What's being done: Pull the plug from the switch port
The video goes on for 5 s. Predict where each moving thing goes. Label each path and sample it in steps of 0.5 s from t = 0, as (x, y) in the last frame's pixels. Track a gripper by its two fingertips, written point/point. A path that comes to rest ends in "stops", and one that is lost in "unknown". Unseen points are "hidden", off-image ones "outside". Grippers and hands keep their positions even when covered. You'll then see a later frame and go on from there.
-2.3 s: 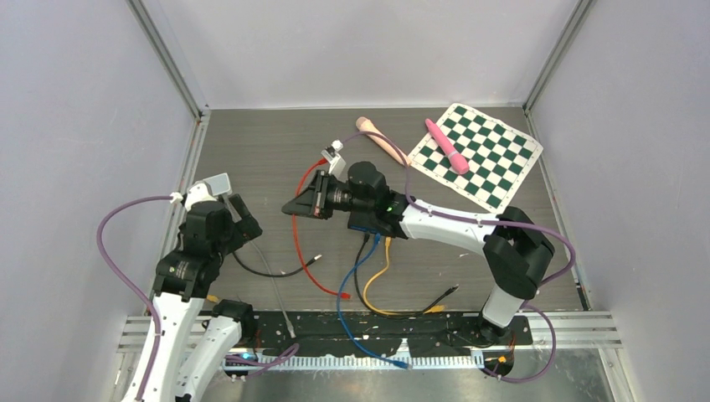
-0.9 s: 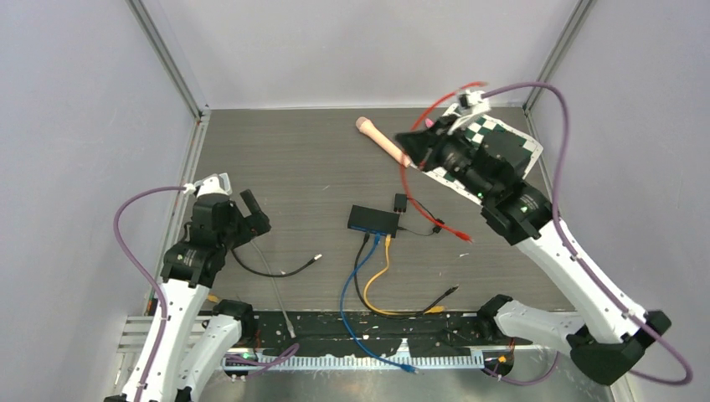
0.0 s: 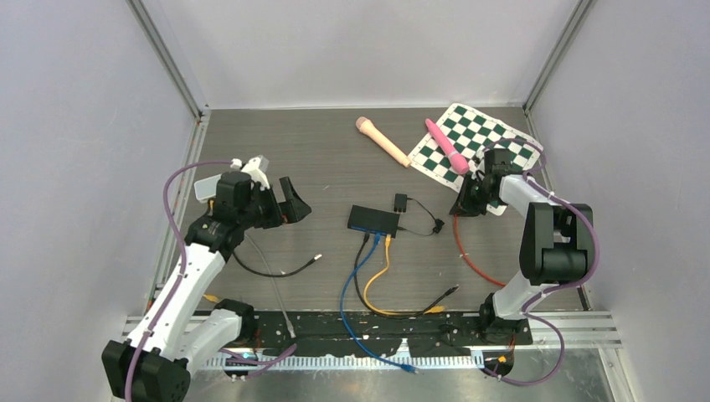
black network switch: (373, 220) (373, 220) (373, 220) (371, 222) (364, 233) stops
blue ethernet cable: (342, 318) (342, 318) (342, 318) (342, 318) (355, 330) (365, 335) stops
black ethernet cable: (376, 310) (376, 310) (376, 310) (376, 310) (389, 315) (397, 316) stops
robot's left gripper: (282, 214)/(310, 208) (287, 207)/(316, 204) (329, 203)/(352, 204) (350, 216)/(363, 216) (340, 237)/(350, 236) (319, 223)/(345, 229) (319, 204)/(343, 220) (332, 209)/(347, 236) (342, 218)/(349, 247) (346, 219)/(353, 248) (350, 223)/(357, 252)
robot's right gripper: (452, 213)/(455, 214) (457, 192)/(472, 197) (394, 216)/(405, 221) (385, 218)/(396, 222) (376, 230)/(387, 231) (381, 210)/(404, 206) (405, 214)/(430, 218) (396, 224)/(416, 233) (394, 223)/(411, 235) (400, 225)/(414, 240) (400, 225)/(414, 239)

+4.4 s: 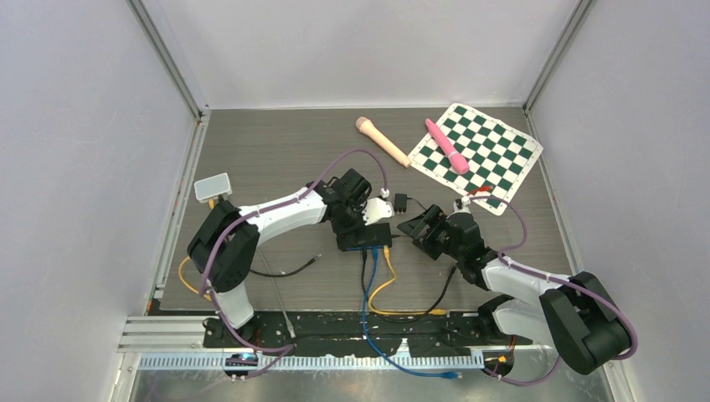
black network switch: (365, 237) (366, 238) (366, 239) (366, 240) (365, 241) (364, 241) (363, 241) (363, 242) (361, 244) (360, 247) (358, 250)
blue ethernet cable: (366, 335) (367, 336) (368, 336) (368, 336) (369, 337) (371, 337) (373, 337) (374, 338) (376, 339) stops
robot's left gripper: (346, 219)/(352, 247) (350, 221)/(356, 250) (348, 225)/(354, 253) (347, 228)/(354, 254) (345, 233)/(353, 256) (345, 235)/(352, 256) (344, 235)/(352, 256) (344, 236)/(352, 257) (341, 239)/(349, 259) (342, 241)/(349, 260) (343, 246)/(350, 265)
robot's right gripper: (400, 225)/(413, 240) (400, 225)/(414, 239) (400, 225)/(414, 239) (402, 230)/(412, 243) (393, 232)/(397, 241) (394, 230)/(396, 239) (391, 233)/(391, 235) (395, 225)/(395, 235) (387, 224)/(388, 231) (392, 233)/(392, 235) (396, 229)/(397, 238)

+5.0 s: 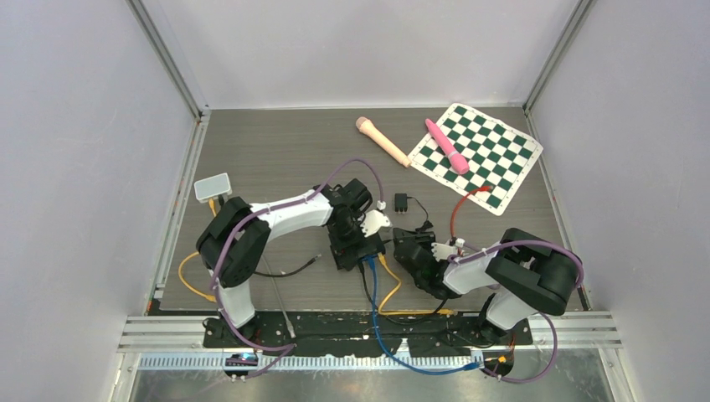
robot's left gripper: (343, 245)/(351, 268) (327, 239)/(341, 266) (319, 228)/(341, 250) (336, 234)/(353, 258) (335, 237)/(349, 262) (333, 247)/(343, 267) (334, 246)/(344, 267) (334, 247)/(344, 266) (335, 246)/(344, 266) (337, 246)/(346, 265) (342, 245)/(351, 265)
robot's right gripper: (396, 228)/(397, 238) (398, 229)/(399, 239) (410, 217)/(412, 227) (410, 222)/(412, 232) (409, 223)/(412, 233) (401, 227)/(403, 235) (387, 228)/(389, 236) (386, 232)/(387, 234) (385, 229)/(386, 234) (388, 230)/(388, 231) (393, 229)/(393, 230)

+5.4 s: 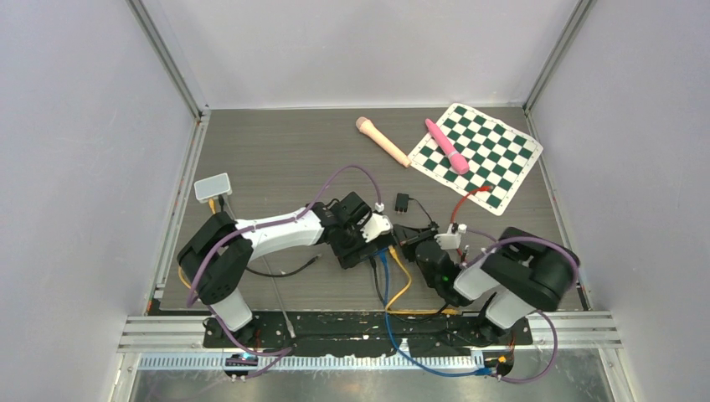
black power adapter with cord: (412, 212) (416, 212) (422, 212) (439, 218) (441, 217) (438, 212) stops
robot's left gripper: (344, 244)/(353, 264) (338, 247)/(347, 266) (339, 246)/(348, 265) (346, 242)/(354, 261) (346, 243)/(354, 263) (346, 243)/(355, 263) (340, 236)/(353, 265) (334, 223)/(354, 251) (335, 223)/(358, 247) (346, 231)/(365, 257) (348, 238)/(363, 263)
robot's right gripper: (396, 225)/(396, 226) (410, 227)/(411, 228) (428, 213)/(428, 214) (448, 216)/(449, 217) (400, 181)/(401, 182) (409, 208)/(410, 209) (405, 194)/(415, 200) (418, 200)/(428, 205) (406, 239)/(415, 242) (396, 255)/(404, 258) (395, 258)/(402, 261)

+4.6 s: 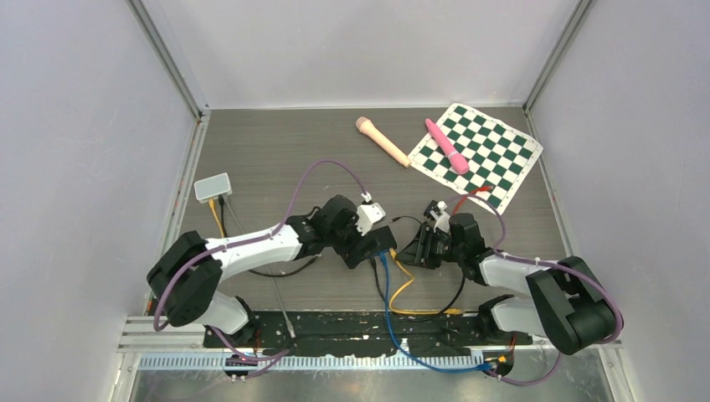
robot's left gripper: (348, 231)/(365, 257) (348, 240)/(363, 264) stops
robot's right gripper: (396, 257)/(403, 260) (394, 257)/(401, 260) (390, 253)/(394, 256) (390, 249)/(393, 253) (394, 246)/(397, 249) (398, 244)/(408, 246) (398, 257)/(411, 256) (388, 252)/(398, 253) (386, 249)/(391, 251) stops

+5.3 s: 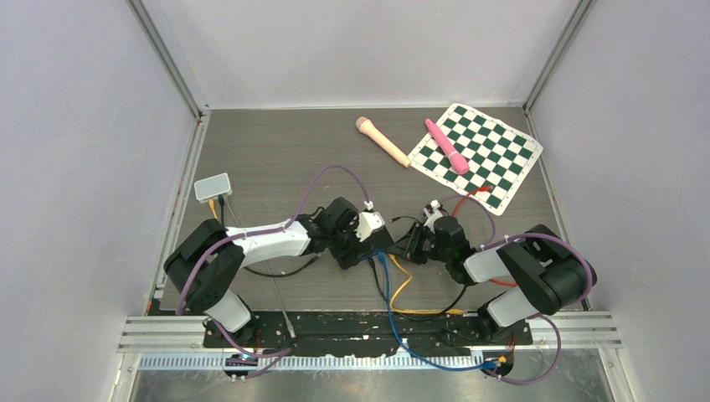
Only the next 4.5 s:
robot's right gripper: (387, 250)/(389, 251) (387, 251)/(389, 252) (387, 252)/(389, 252) (388, 254)/(390, 254) (387, 255)/(389, 256) (390, 262)/(392, 262) stops

